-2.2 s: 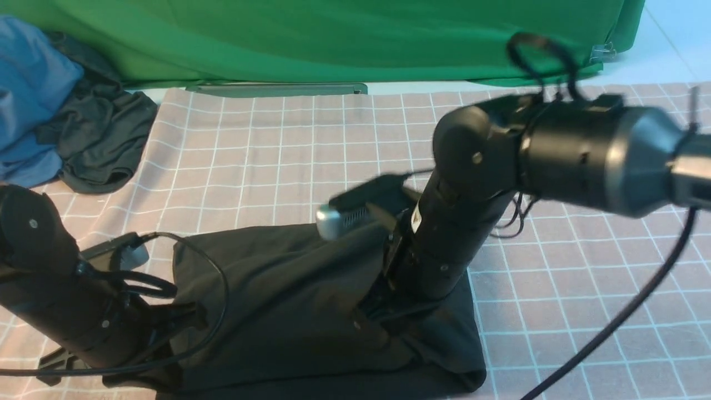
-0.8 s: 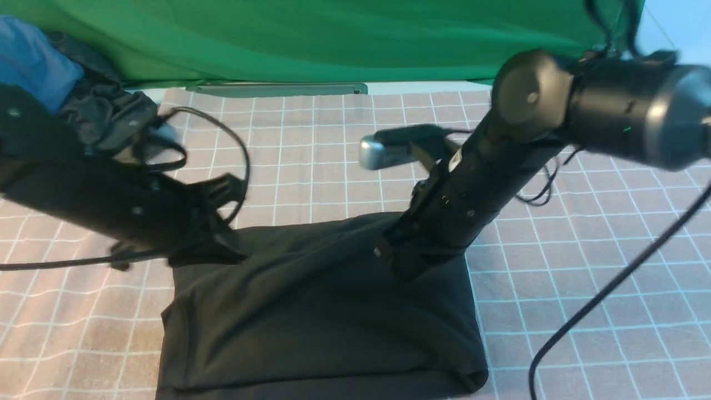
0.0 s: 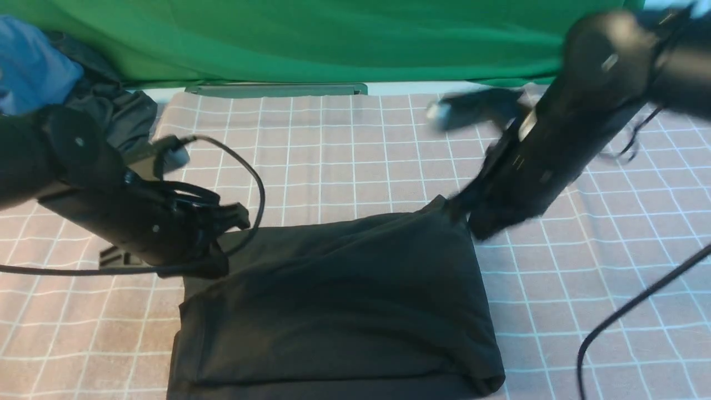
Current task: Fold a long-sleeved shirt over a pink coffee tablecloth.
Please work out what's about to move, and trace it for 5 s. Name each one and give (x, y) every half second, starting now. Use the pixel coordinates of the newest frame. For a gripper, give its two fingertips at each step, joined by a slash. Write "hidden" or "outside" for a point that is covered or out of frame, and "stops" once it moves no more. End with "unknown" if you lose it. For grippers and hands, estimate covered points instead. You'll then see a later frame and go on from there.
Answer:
dark long-sleeved shirt: (336, 308) (336, 308) (336, 308) (399, 267) (418, 256) (418, 256) (418, 256) (418, 256) (413, 259) (408, 261) (403, 263)
robot's left gripper: (222, 270)/(224, 270) (222, 250)/(223, 250) (221, 266)/(223, 265) (221, 274)/(223, 273) (245, 270)/(247, 269) (270, 274)/(299, 271) (285, 289)/(314, 288) (291, 263)/(293, 263) (279, 260)/(281, 260) (267, 258)/(269, 258) (251, 263)/(253, 263)
robot's right gripper: (472, 237)/(476, 236) (469, 203)/(503, 195) (446, 215)/(451, 213) (505, 166)/(510, 166) (557, 159)/(579, 157) (615, 187)/(625, 185) (622, 205)/(634, 203) (624, 243)/(638, 240) (554, 324)/(582, 306) (545, 322)/(573, 302) (552, 312)/(556, 309)

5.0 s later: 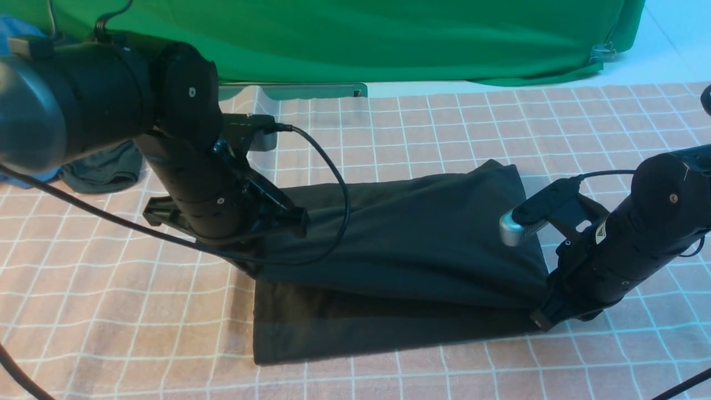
robot's left gripper: (251, 263)/(253, 263) (246, 266)/(250, 267) (279, 244)/(292, 243) (314, 283)/(315, 283) (286, 226)/(287, 226) (223, 157)/(224, 157) (39, 97)/(40, 97) outside outside outside outside
robot's right gripper: (552, 312)/(556, 309) (564, 338)/(576, 328) (511, 228)/(514, 227) (494, 295)/(496, 294) (528, 251)/(531, 250) (542, 313)/(545, 312) (673, 76)/(678, 74) outside outside stops

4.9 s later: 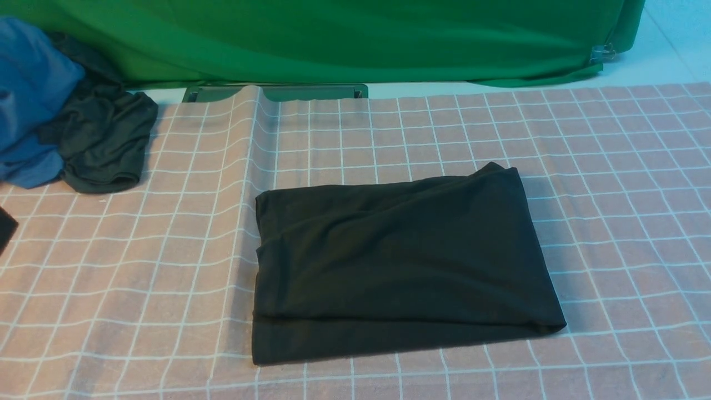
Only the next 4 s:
robot's left gripper: outside (38, 330)/(39, 330) (48, 344)/(48, 344) stops

